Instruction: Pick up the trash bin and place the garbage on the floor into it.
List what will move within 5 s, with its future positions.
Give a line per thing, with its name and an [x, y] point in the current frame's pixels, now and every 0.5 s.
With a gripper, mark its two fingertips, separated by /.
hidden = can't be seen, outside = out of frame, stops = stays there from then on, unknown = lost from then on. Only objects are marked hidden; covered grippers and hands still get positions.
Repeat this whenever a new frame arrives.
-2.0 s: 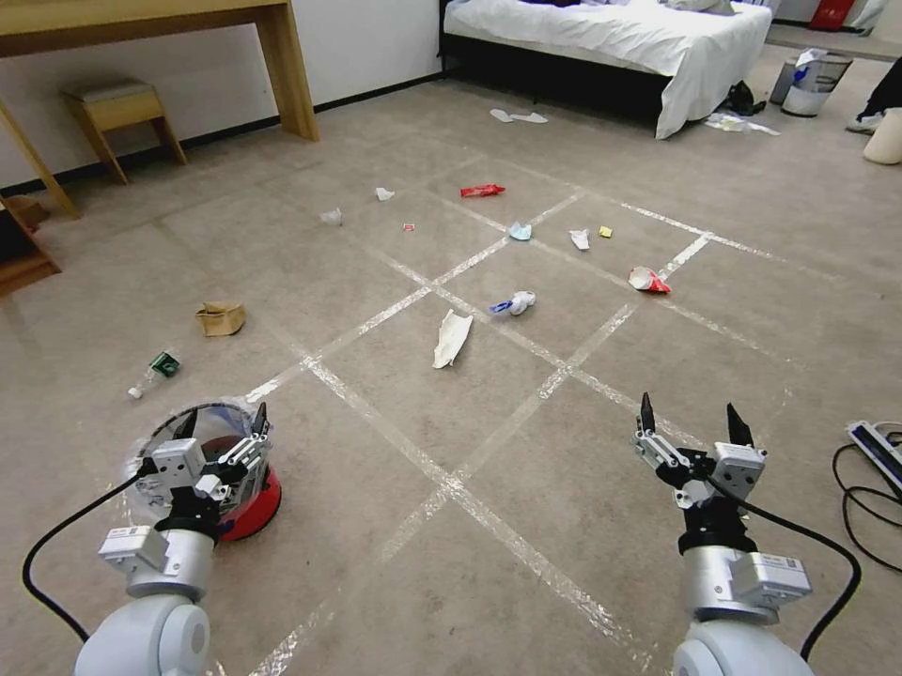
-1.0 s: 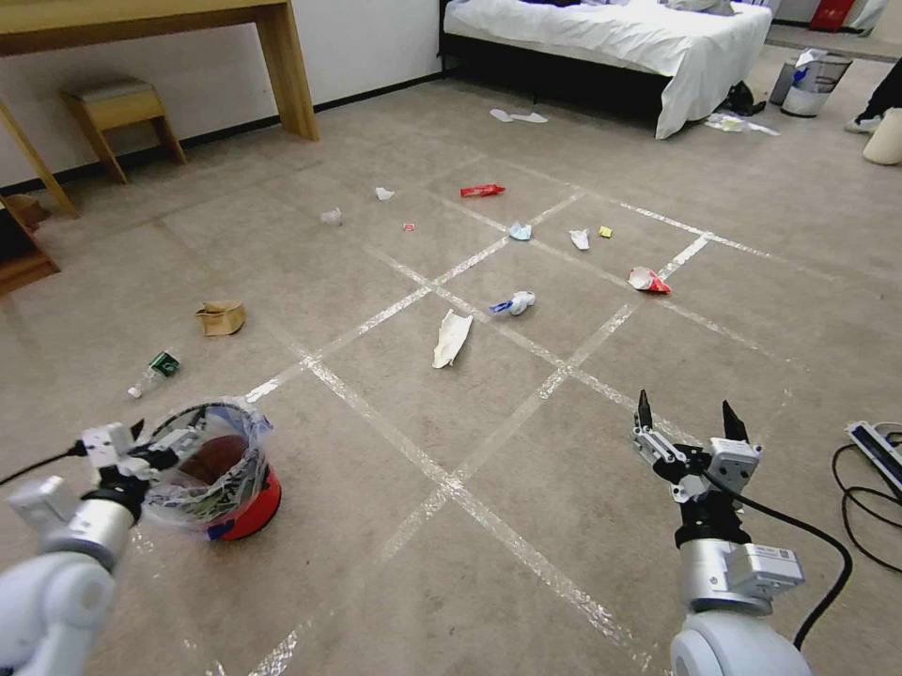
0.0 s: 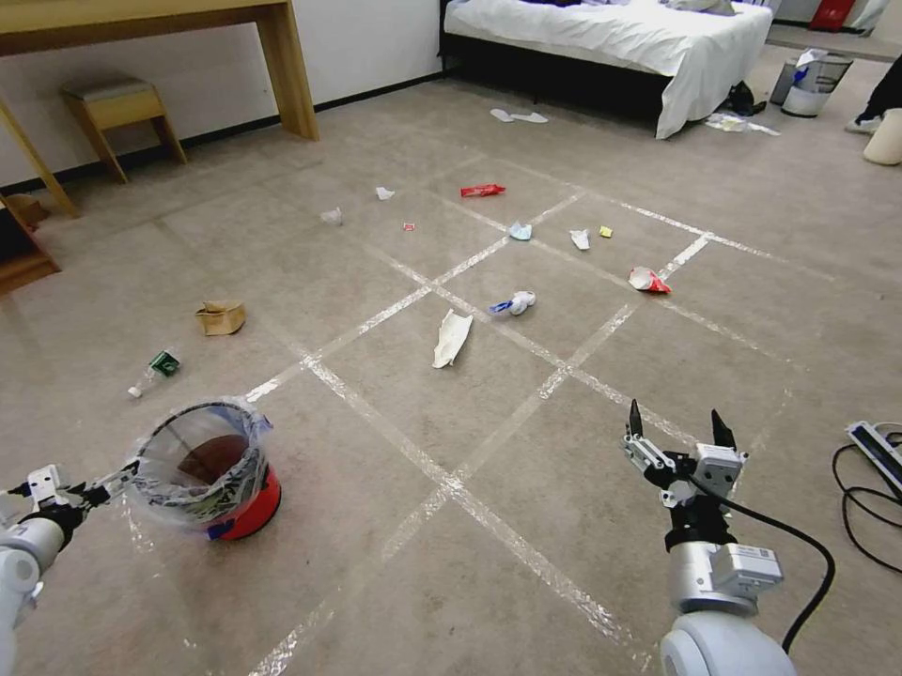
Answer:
red trash bin with plastic liner: [210, 470] [210, 470] [210, 470] [211, 472] [212, 475] [200, 483] [203, 456] [232, 475] [245, 503] [252, 515] [248, 513]
robot's left gripper: [87, 484]/[141, 461] [117, 470]/[166, 448] [141, 469]/[187, 449] [146, 473]/[184, 460] [154, 471]/[166, 467] [159, 472]/[160, 472] [140, 441]/[141, 441] [170, 461]/[170, 460] [180, 497]/[181, 497] [189, 504]/[190, 503] [186, 504]/[187, 504]
robot's right gripper: [717, 414]/[636, 402] [719, 420]/[639, 407] [729, 424]/[648, 409] [726, 425]/[647, 410] [724, 422]/[645, 408] [724, 417]/[645, 403] [729, 419]/[650, 403] [737, 410]/[656, 394] [740, 398]/[658, 385] [733, 394]/[651, 384] [729, 396]/[648, 387]

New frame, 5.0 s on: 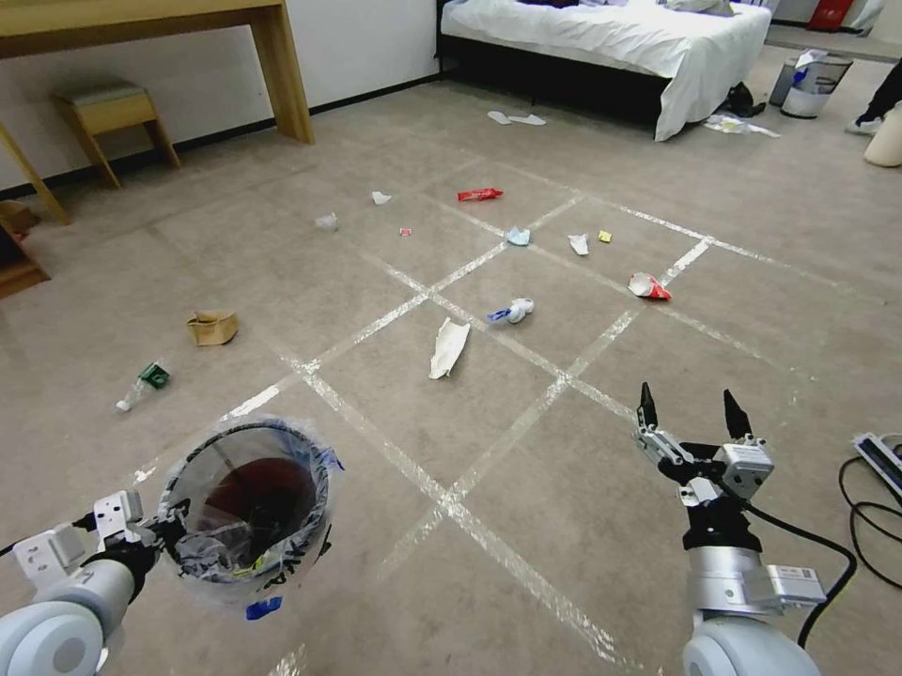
long white paper wrapper: [448, 348] [451, 366] [451, 397] [451, 427] [451, 462] [451, 500] [452, 508] [454, 515] stops
crumpled white and blue plastic bag: [513, 311] [517, 327] [522, 351] [527, 376] [531, 403] [536, 432] [537, 439] [539, 445] stops
robot's left gripper: [186, 504]/[187, 504] [186, 501]/[187, 500] [182, 501]/[183, 501] [182, 500]/[183, 500] [180, 498]/[181, 498] [183, 494]/[184, 493] [182, 494]/[183, 494] [181, 498]/[182, 498] [182, 499]/[183, 498] [180, 514]/[181, 514] [172, 526]/[173, 525]
robot's right gripper: [729, 396]/[648, 387] [728, 395]/[647, 387] [727, 397]/[645, 389] [729, 397]/[647, 389] [726, 395]/[645, 387] [718, 391]/[639, 383] [713, 392]/[636, 383] [716, 397]/[638, 388] [637, 463]/[583, 437] [538, 534]/[494, 509] [499, 544]/[459, 522]

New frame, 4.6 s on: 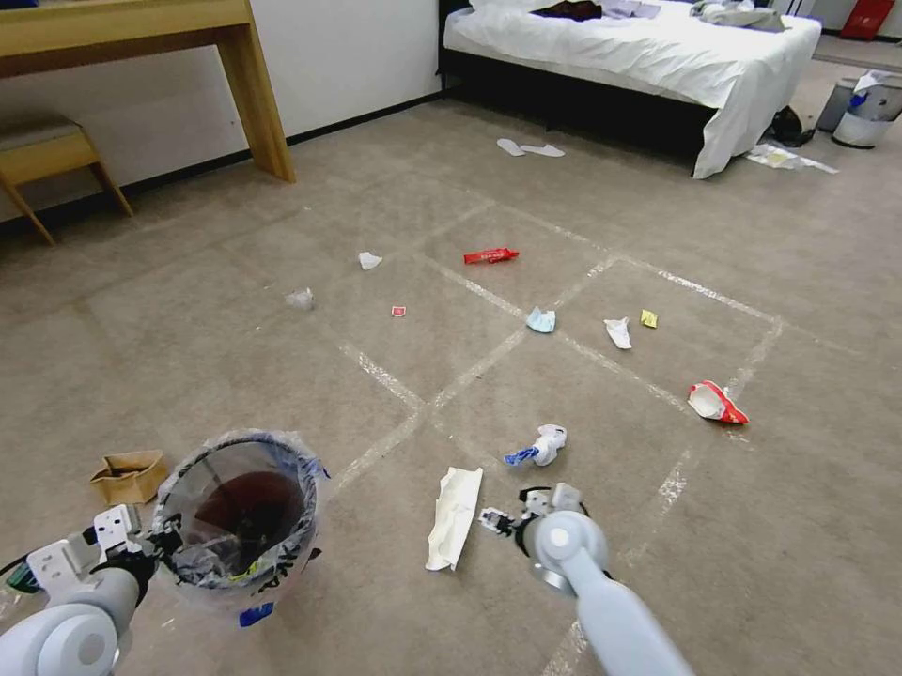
red trash bin with plastic liner: [238, 524] [236, 525] [234, 527] [233, 528] [235, 526] [235, 527] [238, 524] [265, 500] [299, 488] [320, 480] [319, 478]
long white paper wrapper: [454, 517] [454, 517] [454, 517] [454, 517] [454, 517] [448, 518] [444, 503] [488, 392] [427, 305] [356, 277] [268, 334]
robot's left gripper: [178, 517]/[179, 517] [169, 526]/[170, 526] [167, 526]/[168, 526] [169, 526]/[170, 525] [171, 524]/[172, 524] [172, 525]/[173, 524] [174, 523]/[175, 522] [203, 494]/[204, 493] [250, 466]/[251, 466] [260, 467]/[260, 467] [260, 464]/[261, 464]
robot's right gripper: [529, 537]/[486, 513] [492, 544]/[452, 522] [478, 549]/[438, 529] [468, 549]/[429, 528] [471, 539]/[440, 523] [452, 535]/[445, 531] [443, 525]/[443, 525] [487, 418]/[487, 418] [484, 307]/[484, 307] [342, 322]/[342, 322] [267, 373]/[267, 373]

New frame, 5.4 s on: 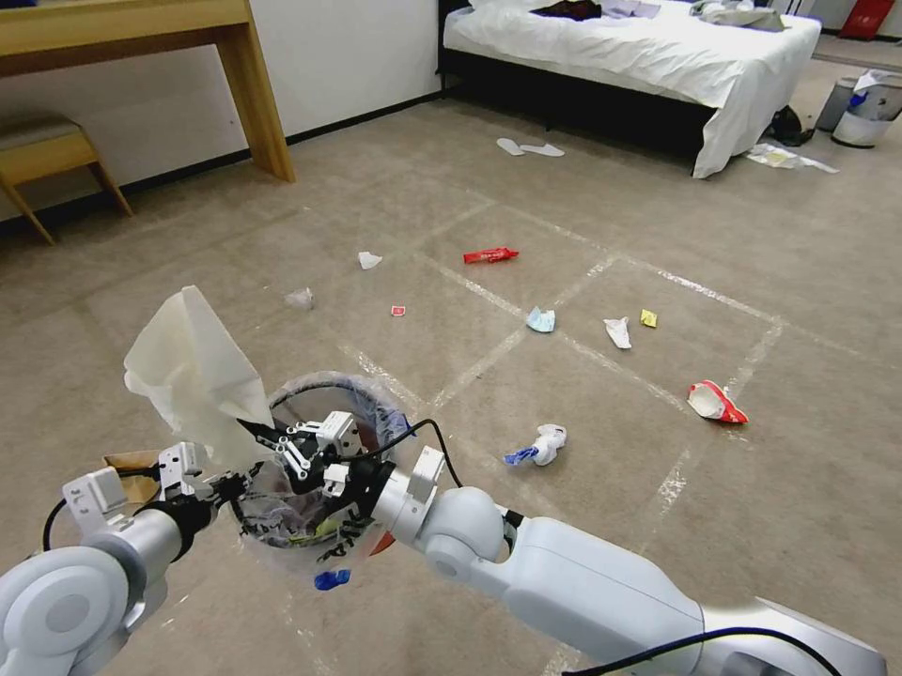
long white paper wrapper: [199, 380] [216, 393] [249, 399] [258, 411] [266, 422] [271, 417] [273, 438] [296, 456] stops
robot's right gripper: [247, 417]/[247, 417] [259, 428]/[258, 428] [288, 429]/[288, 429] [292, 437]/[292, 437] [309, 449]/[308, 449] [312, 444]/[312, 445] [325, 429]/[303, 457] [337, 418]/[294, 475] [326, 405]/[280, 463] [312, 393]/[262, 456] [315, 351]/[261, 415]

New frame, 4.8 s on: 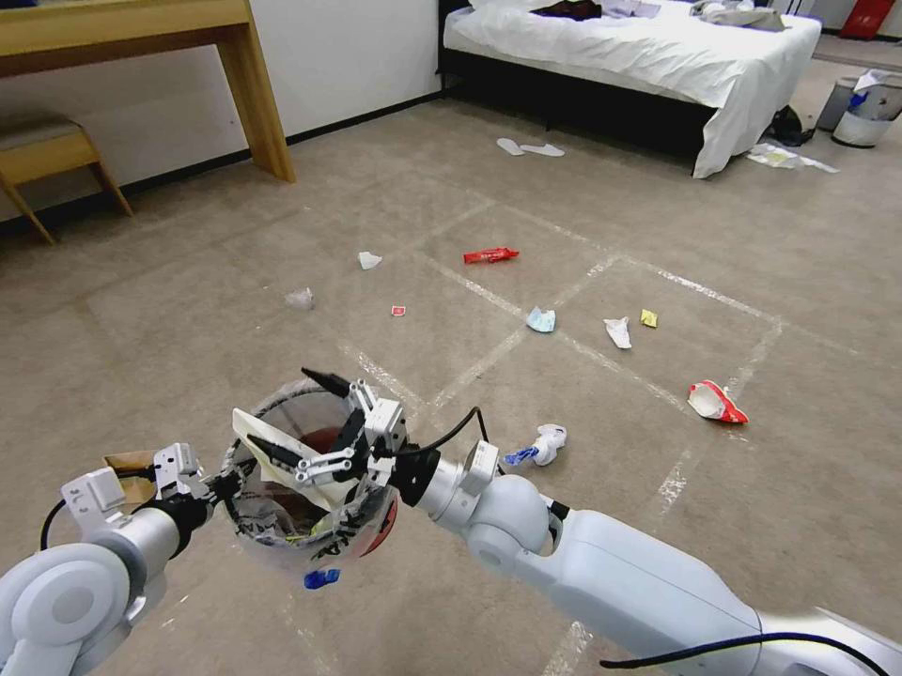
red trash bin with plastic liner: [310, 476] [306, 477] [294, 475] [286, 470] [286, 470] [287, 470] [287, 469] [287, 470] [285, 473] stops
long white paper wrapper: [293, 459] [289, 461] [275, 459] [266, 456] [266, 456] [267, 456] [267, 456] [267, 458] [265, 461] [262, 464] [260, 468]
crumpled white and blue plastic bag: [540, 446] hidden [540, 446] [540, 446] [541, 453] [545, 474] [550, 497] [553, 512] stops
robot's left gripper: [253, 463]/[254, 462] [249, 464]/[250, 463] [236, 464]/[237, 464] [224, 461]/[225, 461] [225, 462]/[226, 461] [227, 461]/[228, 461] [228, 462]/[229, 462] [227, 463]/[228, 463] [224, 465]/[225, 464] [223, 469]/[224, 469] [222, 473]/[222, 472]
robot's right gripper: [309, 373]/[257, 438] [379, 294]/[323, 345] [628, 253]/[563, 260] [754, 312]/[677, 309] [739, 348]/[663, 344] [735, 349]/[659, 345] [728, 349]/[653, 346] [721, 353]/[649, 347] [652, 506]/[605, 473] [595, 536]/[554, 506] [574, 543]/[536, 516]

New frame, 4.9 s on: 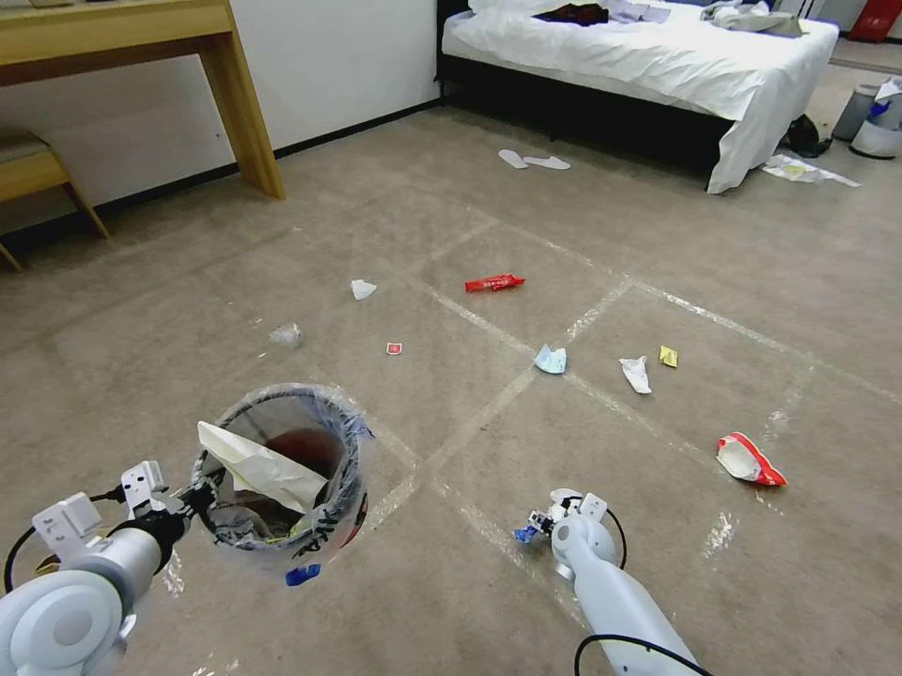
red trash bin with plastic liner: [282, 479] [280, 480] [278, 480] [291, 476] [309, 469] stops
long white paper wrapper: [261, 468] [259, 468] [258, 468] [270, 463] [289, 456] [289, 452] [285, 452] [281, 456] stops
crumpled white and blue plastic bag: [554, 517] [557, 508] [560, 500] [502, 355] [362, 294] [287, 389] [271, 425] [255, 422] [249, 430] [261, 439] [271, 445]
robot's left gripper: [222, 472]/[223, 472] [219, 473]/[220, 472] [220, 473]/[221, 473] [227, 470]/[227, 469] [249, 460]/[250, 459] stops
robot's right gripper: [577, 544]/[539, 516] [561, 534]/[539, 520] [557, 513]/[557, 513] [528, 394]/[528, 394] [357, 335]/[357, 335] [295, 427]/[294, 427] [297, 452]/[296, 452] [270, 442]/[270, 442] [289, 426]/[255, 448] [320, 418]/[261, 456] [319, 381]/[257, 416]

